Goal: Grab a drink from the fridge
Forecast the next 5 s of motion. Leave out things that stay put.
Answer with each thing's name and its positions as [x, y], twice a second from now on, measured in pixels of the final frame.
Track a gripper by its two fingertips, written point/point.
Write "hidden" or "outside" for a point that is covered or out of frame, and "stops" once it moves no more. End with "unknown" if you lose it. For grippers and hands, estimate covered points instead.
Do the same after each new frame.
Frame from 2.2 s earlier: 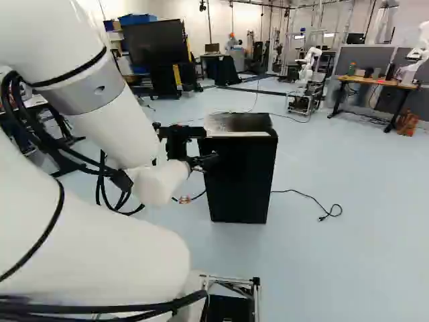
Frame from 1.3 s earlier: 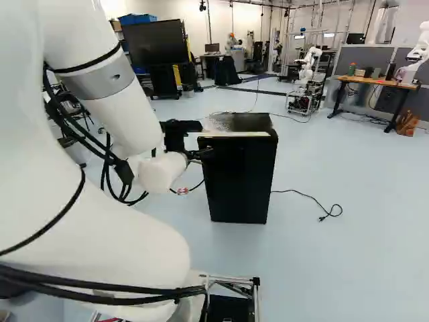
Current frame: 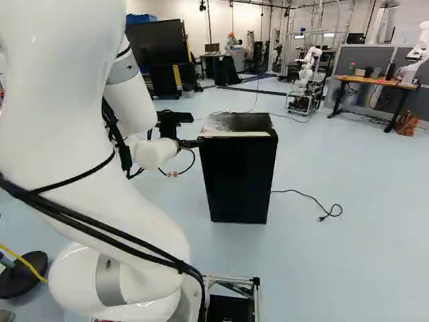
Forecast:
gripper: [172, 131]/[204, 142] [172, 133]/[201, 143] [173, 135]/[199, 144] [176, 137]/[198, 148] [180, 136]/[200, 148] [185, 135]/[201, 148] [187, 138]/[203, 150] [189, 142]/[204, 153] [191, 143]/[205, 153] [194, 141]/[208, 152] [197, 141]/[211, 152]

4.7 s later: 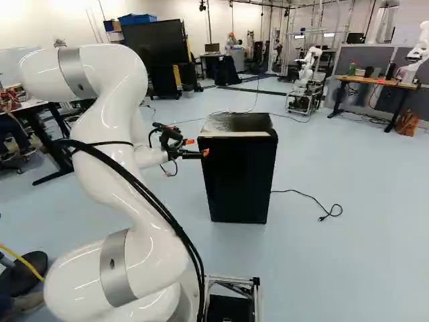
black mini fridge door: [238, 180] [238, 180] [238, 182] [238, 187] [239, 190] [241, 192] [243, 196] [247, 199] [253, 203] [257, 205] [262, 207]
gripper: [195, 141]/[209, 152] [198, 140]/[212, 152] [201, 142]/[216, 153] [205, 147]/[219, 158] [207, 153]/[222, 164] [209, 158]/[225, 170] [213, 164]/[230, 177] [221, 171]/[239, 185] [230, 178]/[249, 195] [243, 184]/[262, 205] [260, 187]/[276, 213]

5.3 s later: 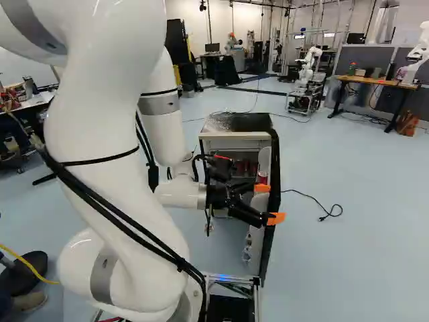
black mini fridge door: [265, 209] [276, 210] [283, 210] [289, 209] stops
gripper: [271, 188]/[285, 217] [289, 190]/[301, 221] [300, 193]/[310, 225] [306, 195]/[316, 229] [291, 187]/[305, 216] [262, 173]/[284, 191] [242, 162]/[266, 173] [229, 154]/[253, 159] [222, 154]/[248, 157] [218, 158]/[243, 160] [214, 162]/[238, 164]

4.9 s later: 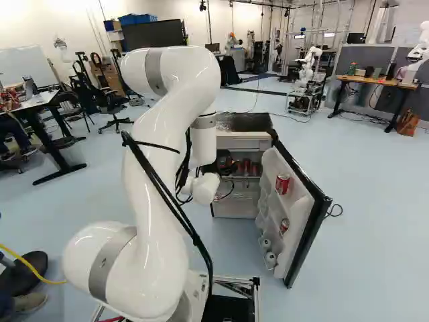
gripper: [214, 161]/[239, 163] [212, 167]/[235, 169] [210, 172]/[234, 173] [212, 175]/[235, 177] [213, 179]/[236, 180] [214, 180]/[237, 182] [216, 180]/[238, 182] [218, 179]/[240, 180] stops

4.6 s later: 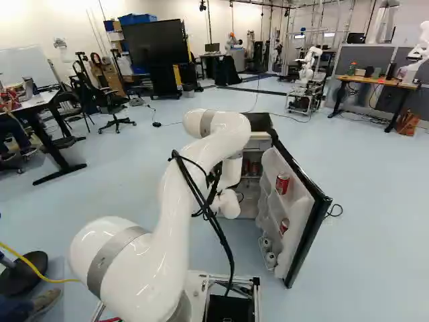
gripper: [220, 178]/[240, 179] [220, 178]/[239, 178] [220, 177]/[239, 177] [219, 176]/[238, 176] [219, 175]/[238, 176] [219, 175]/[238, 175] [218, 174]/[237, 175] [218, 173]/[236, 173] [216, 171]/[235, 171] [215, 169]/[234, 170] [216, 168]/[232, 168]

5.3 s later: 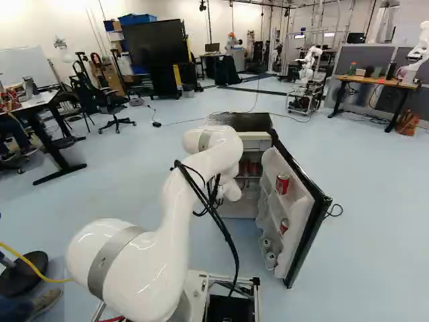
red soda can: hidden hidden hidden hidden hidden hidden hidden hidden [227, 160] [227, 156] [226, 150]
gripper: [217, 167]/[230, 168] [219, 167]/[228, 168] [219, 166]/[228, 167] [219, 165]/[228, 166] [219, 164]/[229, 165] [220, 164]/[229, 165] [220, 164]/[230, 165] [220, 164]/[230, 165] [220, 162]/[231, 163] [221, 157]/[233, 158] [220, 151]/[233, 152]

